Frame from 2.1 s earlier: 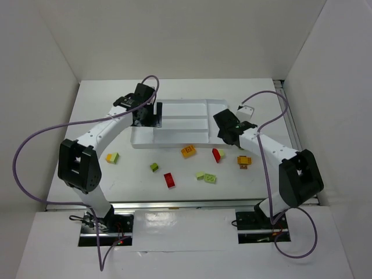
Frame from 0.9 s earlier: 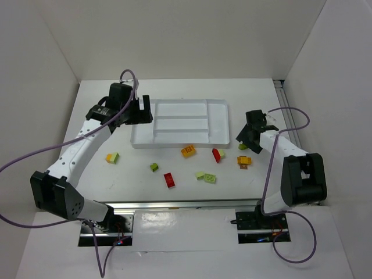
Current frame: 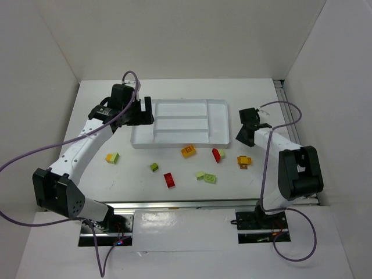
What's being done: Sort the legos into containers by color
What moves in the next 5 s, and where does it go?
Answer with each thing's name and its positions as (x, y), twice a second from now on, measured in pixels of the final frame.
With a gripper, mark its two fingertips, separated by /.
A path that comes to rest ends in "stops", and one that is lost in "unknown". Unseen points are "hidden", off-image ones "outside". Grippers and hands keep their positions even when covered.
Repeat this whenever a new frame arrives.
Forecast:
small lime green brick: (154, 167) (154, 167) (154, 167) (154, 167) (154, 167) (157, 157) (164, 135) (182, 106) (184, 111) stops
robot's left gripper: (134, 120)/(152, 119) (128, 122)/(148, 120) (130, 131)/(149, 129) (139, 161)/(158, 162) (144, 164)/(160, 165) (149, 167)/(157, 166) (160, 135)/(168, 134) (175, 106)/(182, 105) (173, 108)/(188, 106) (166, 102)/(182, 101) (150, 114)/(166, 112)
robot's right gripper: (241, 139)/(246, 142) (206, 102)/(212, 103) (192, 102)/(197, 103) (186, 105)/(200, 107) (212, 91)/(228, 94) (221, 110)/(237, 114) (224, 111)/(240, 115) (233, 118)/(249, 125) (232, 122)/(248, 128) (210, 154)/(225, 155) (181, 145)/(196, 150)

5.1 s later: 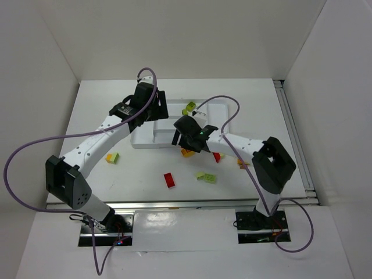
rounded orange brick: (188, 152) (194, 155) (201, 159) (203, 161) (202, 159) (201, 157) hidden (218, 120) (220, 117) stops
robot's left gripper: (150, 114)/(166, 112) (150, 114)/(166, 112) (152, 115)/(168, 114) (153, 117)/(169, 115) (153, 117)/(169, 115) (153, 118)/(169, 117) (152, 118)/(168, 116) (149, 119)/(165, 117) (149, 119)/(166, 118) (154, 120)/(170, 119) (155, 121)/(172, 120)
robot's right gripper: (176, 142)/(191, 147) (188, 150)/(203, 154) (189, 151)/(206, 153) (193, 161)/(212, 158) (192, 161)/(208, 157) (195, 159)/(206, 156) (208, 122)/(219, 122) (210, 114)/(224, 116) (228, 115)/(244, 120) (244, 154)/(255, 164) (240, 153)/(250, 164)

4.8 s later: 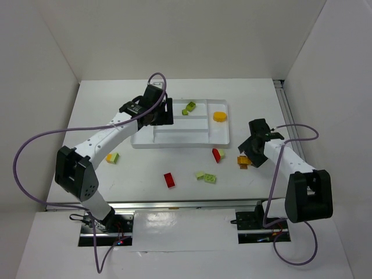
rectangular orange brick: (244, 160) (244, 160) (243, 158) (243, 154) (233, 125) (213, 121) (212, 121) (209, 121) stops
flat brown brick: (244, 165) (244, 165) (244, 163) (244, 157) (230, 127) (207, 120) (206, 119) (204, 120) (202, 121) (201, 122) (199, 124)
robot's left gripper: (155, 121)/(172, 120) (156, 122)/(172, 121) (156, 122)/(172, 121) (156, 122)/(172, 121) (179, 117)/(191, 123) (190, 118)/(196, 131) (199, 118)/(204, 134) (205, 115)/(209, 130) (206, 121)/(208, 128) (205, 122)/(207, 130) (201, 123)/(203, 130)
robot's right gripper: (242, 153)/(252, 164) (240, 153)/(249, 164) (241, 154)/(249, 163) (242, 151)/(248, 155) (233, 116)/(238, 119) (214, 118)/(215, 120) (214, 116)/(214, 119) (209, 119)/(209, 122) (208, 119)/(209, 121) (203, 119)/(205, 121) (207, 119)/(209, 122)

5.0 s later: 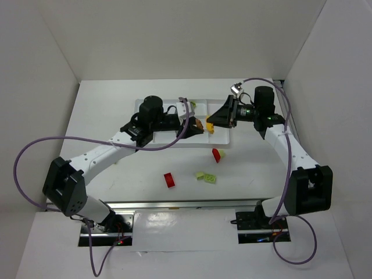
rectangular orange brick: (210, 124) (214, 119) (215, 120) (217, 126) stops
flat brown brick: (199, 124) (185, 114) (179, 115) (177, 120) (177, 124) stops
rectangular red brick: (169, 180) (169, 180) (169, 180) (169, 180) (169, 180) (169, 180) (169, 180) (169, 180) (167, 169) (159, 134) (149, 119)
robot's left gripper: (201, 123)/(203, 130) (185, 113)/(189, 119) (175, 120)/(181, 121) (172, 124)/(178, 123) (171, 125)/(181, 123) (163, 117)/(177, 115) (160, 165)/(177, 167) (162, 179)/(178, 179) (165, 180)/(172, 180) (155, 131)/(162, 130) (147, 119)/(153, 117)
robot's right gripper: (207, 119)/(209, 122) (212, 112)/(215, 115) (216, 117)/(222, 118) (214, 117)/(227, 121) (217, 110)/(231, 114) (219, 113)/(232, 117) (216, 122)/(233, 126) (216, 122)/(234, 126) (217, 121)/(235, 125) (217, 122)/(235, 126) (219, 125)/(238, 129)

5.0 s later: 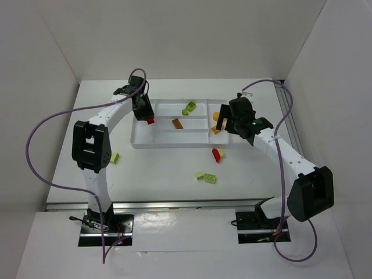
rectangular red brick: (149, 119) (141, 123) (141, 123) (141, 123) (141, 123) (141, 123) hidden hidden hidden hidden hidden
rounded red brick: (216, 155) (216, 155) (216, 155) (215, 155) (211, 148) (207, 137) (206, 137) stops
robot's left gripper: (147, 119)/(153, 117) (141, 116)/(157, 110) (156, 109)/(173, 109) (162, 118)/(178, 118) (164, 121)/(176, 119) (190, 139)/(199, 138) (195, 138)/(204, 134) (198, 134)/(205, 131) (194, 133)/(201, 131) (195, 133)/(203, 131) (199, 131)/(205, 129)
robot's right gripper: (219, 125)/(238, 129) (220, 129)/(239, 132) (216, 153)/(233, 155) (213, 154)/(226, 154) (209, 149)/(218, 148) (207, 136)/(215, 135) (205, 136)/(213, 135) (205, 134)/(213, 132) (204, 135)/(212, 134) stops

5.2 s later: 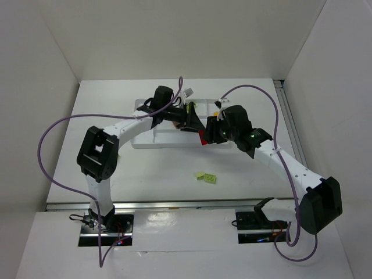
rounded red brick: (203, 137) (203, 137) (200, 136) (196, 135) (188, 133) (187, 133) (182, 131) (167, 129) (152, 127) (145, 127) (148, 129)
robot's left gripper: (200, 132)/(205, 129) (199, 135)/(204, 133) (201, 133)/(204, 132) (195, 131)/(198, 130) (185, 128)/(186, 127) (187, 127)/(187, 126) (187, 127)/(187, 127) (177, 124)/(177, 123) (144, 116)/(150, 114) (134, 125)/(148, 122) (120, 117)/(139, 112)
robot's right gripper: (202, 136)/(210, 135) (202, 136)/(210, 134) (202, 135)/(210, 134) (197, 130)/(213, 127) (197, 127)/(205, 126) (191, 130)/(194, 129) (190, 130)/(191, 130) (205, 126)/(208, 127) (205, 128)/(210, 129) (201, 130)/(207, 131) (185, 132)/(191, 132)

